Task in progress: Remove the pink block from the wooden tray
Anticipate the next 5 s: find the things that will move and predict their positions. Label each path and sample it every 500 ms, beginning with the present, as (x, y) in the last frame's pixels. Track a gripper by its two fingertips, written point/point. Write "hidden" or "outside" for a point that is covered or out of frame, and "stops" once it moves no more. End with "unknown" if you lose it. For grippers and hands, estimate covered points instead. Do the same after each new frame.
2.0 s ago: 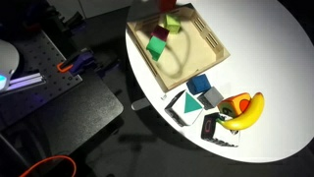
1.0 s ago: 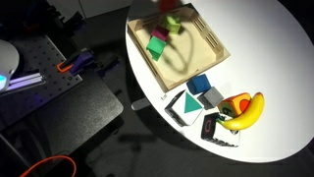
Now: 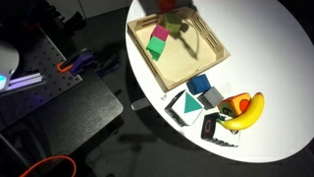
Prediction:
pink block: (160, 34) (160, 34) (160, 34) (160, 34) (160, 34) (160, 34) (160, 34) (160, 34) (160, 34) (161, 28) (163, 22)
black robot gripper: outside outside outside outside (158, 0)/(176, 12) (153, 8)/(171, 24) (151, 15)/(169, 31) (150, 22)/(169, 36) (150, 28)/(168, 40) (152, 22)/(170, 33) (154, 16)/(171, 26)

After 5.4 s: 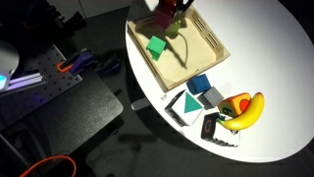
pink block: (164, 17) (171, 2) hidden hidden hidden hidden hidden hidden hidden hidden hidden

